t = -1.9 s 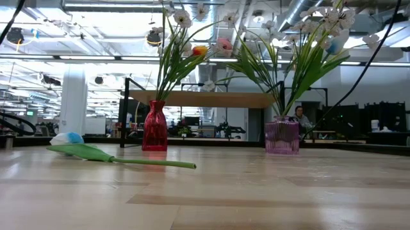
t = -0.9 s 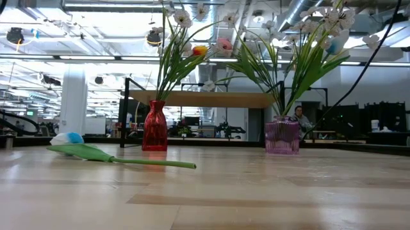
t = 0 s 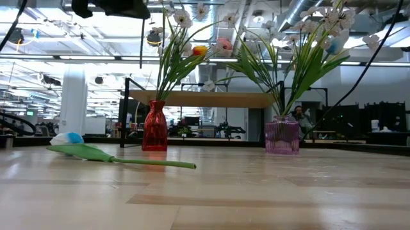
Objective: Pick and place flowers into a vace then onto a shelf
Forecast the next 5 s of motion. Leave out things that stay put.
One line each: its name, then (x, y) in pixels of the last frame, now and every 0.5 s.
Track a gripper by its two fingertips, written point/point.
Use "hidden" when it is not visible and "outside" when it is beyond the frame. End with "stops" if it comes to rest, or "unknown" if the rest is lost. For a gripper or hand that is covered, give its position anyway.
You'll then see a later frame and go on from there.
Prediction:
red tulip: (143, 27) (125, 4) hidden (133, 22) (142, 27) (152, 31) (160, 36) (160, 40) (143, 49) stops
robot's left gripper: (149, 17)/(149, 17) outside outside outside (159, 41)/(159, 41) (166, 60)/(166, 60) (163, 64)/(163, 64) (163, 65)/(164, 64) (160, 71)/(163, 68) (158, 80)/(161, 77) (142, 78)/(144, 76)

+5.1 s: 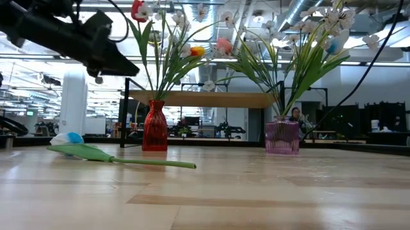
blue and white tulip: (106, 153) (106, 153) (106, 153) (106, 153) (108, 153) (104, 152) (97, 131) (96, 92) (96, 41) (87, 12) (88, 5)
robot's left gripper: (137, 74)/(140, 72) (109, 60)/(102, 54) (89, 97)/(76, 94) (84, 124)/(69, 126) (87, 145)/(72, 149) (85, 151)/(74, 154) (78, 148)/(78, 148) (77, 89)/(77, 89) (71, 49)/(71, 49) (95, 4)/(95, 4) outside

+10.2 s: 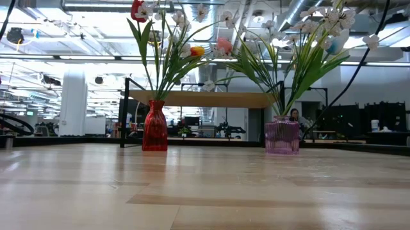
blue and white tulip: hidden hidden hidden hidden hidden hidden (140, 8) (148, 16) (159, 29) (169, 41) (171, 48)
robot's left gripper: outside outside outside outside outside outside outside outside (175, 23)/(175, 23) (170, 46)/(170, 46) (172, 56)/(172, 56)

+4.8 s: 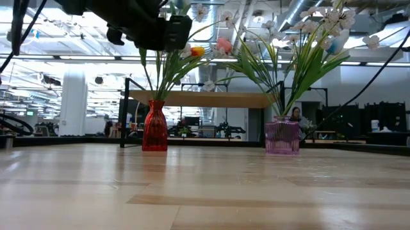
red tulip: (143, 52) (142, 52) (142, 52) (142, 52) (142, 52) (141, 53) (139, 57) (136, 60) stops
blue and white tulip: (171, 46) (171, 50) (177, 54) (177, 57) (185, 64) (190, 69) stops
robot's left gripper: (173, 51)/(173, 51) (171, 56)/(171, 56) (168, 56)/(173, 56) (166, 55)/(172, 56) (170, 46)/(175, 46) (179, 43)/(184, 42) (185, 68)/(188, 69) (183, 69)/(186, 71) (201, 14)/(204, 15) outside outside

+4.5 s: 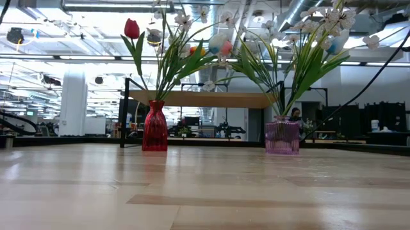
robot's right gripper: outside outside outside outside outside outside outside/(384, 8) (381, 130)/(391, 133) (334, 173)/(348, 174) (344, 166)/(359, 162) (337, 157)/(352, 150)

